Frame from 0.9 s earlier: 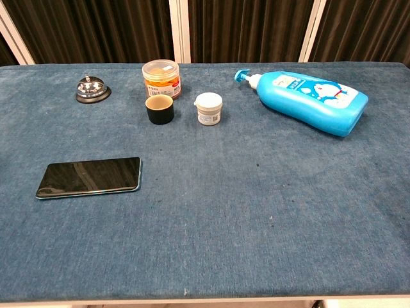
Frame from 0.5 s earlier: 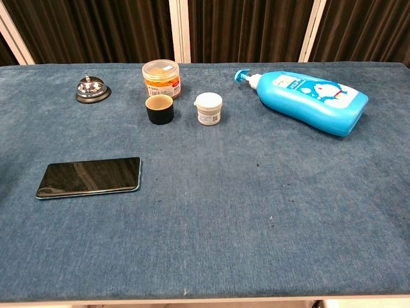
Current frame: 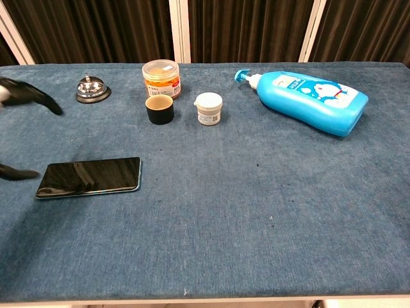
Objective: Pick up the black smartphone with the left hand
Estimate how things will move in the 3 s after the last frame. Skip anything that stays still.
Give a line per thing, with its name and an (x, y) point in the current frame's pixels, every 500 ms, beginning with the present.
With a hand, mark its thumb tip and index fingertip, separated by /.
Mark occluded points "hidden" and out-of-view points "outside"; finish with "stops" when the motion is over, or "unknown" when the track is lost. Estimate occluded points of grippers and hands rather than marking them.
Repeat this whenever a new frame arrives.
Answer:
black smartphone with teal back: (90, 178) (90, 178) (90, 178) (90, 174) (89, 166) (86, 150) (92, 142)
left robot hand: (38, 174)/(61, 114) (80, 204)/(97, 155) (81, 202)/(92, 160) (80, 194)/(94, 162) (76, 178)/(94, 161) (75, 154)/(95, 142) (78, 141)/(100, 126)

